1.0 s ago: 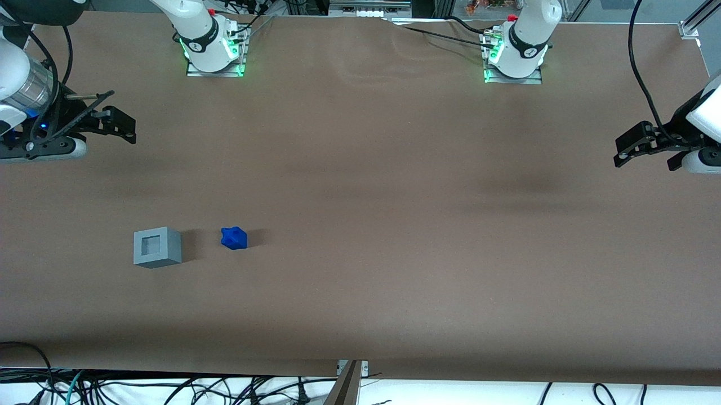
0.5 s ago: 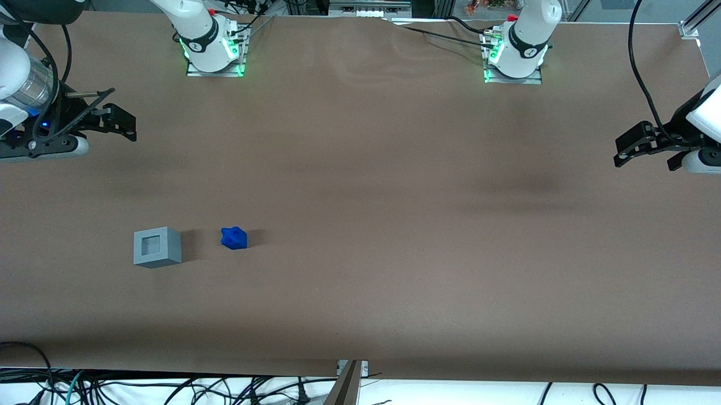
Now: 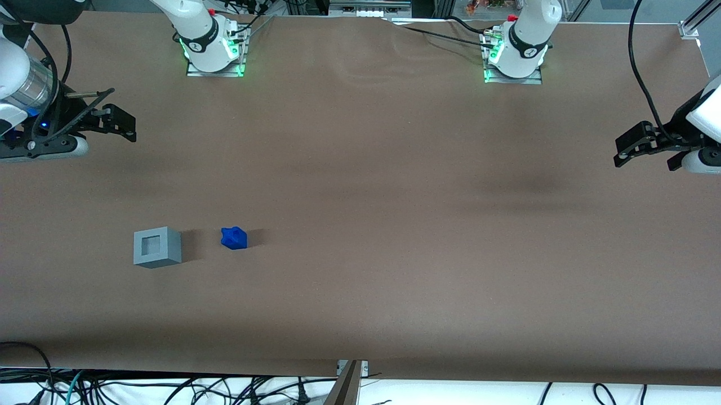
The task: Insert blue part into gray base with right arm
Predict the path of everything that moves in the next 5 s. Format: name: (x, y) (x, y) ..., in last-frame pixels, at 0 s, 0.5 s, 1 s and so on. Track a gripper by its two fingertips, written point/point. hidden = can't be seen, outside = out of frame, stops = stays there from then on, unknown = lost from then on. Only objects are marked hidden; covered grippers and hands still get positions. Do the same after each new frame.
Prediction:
blue part: (234, 237) (234, 237) (234, 237) (234, 237) (234, 237) (234, 237) (234, 237) (232, 238) (230, 240) (202, 241) (170, 242)
gripper: (86, 142)/(132, 138) (86, 142)/(132, 138) (86, 142)/(132, 138) (89, 146)/(134, 141) (135, 182)/(173, 179) (185, 214)/(218, 212) (211, 232)/(241, 229) (225, 238)/(245, 236) (222, 241)/(239, 238) (141, 228)/(160, 222) (121, 238)/(138, 232)

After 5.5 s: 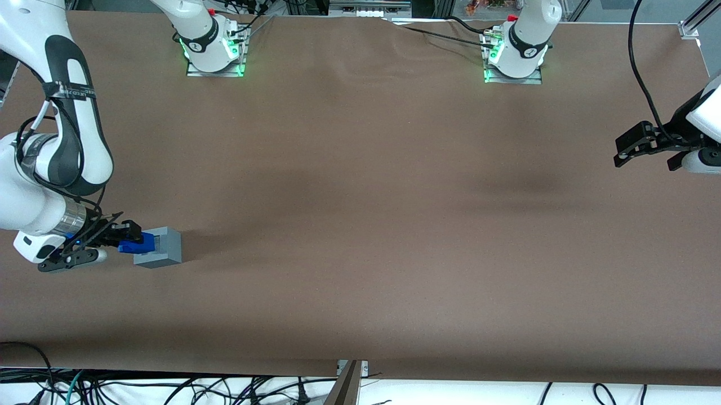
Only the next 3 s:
gripper: (124, 245)/(142, 241) (126, 247)/(144, 243) (130, 245)/(147, 241) (129, 246)/(146, 243) (131, 247)/(148, 244) (111, 247)/(144, 242) (62, 182)/(104, 174)

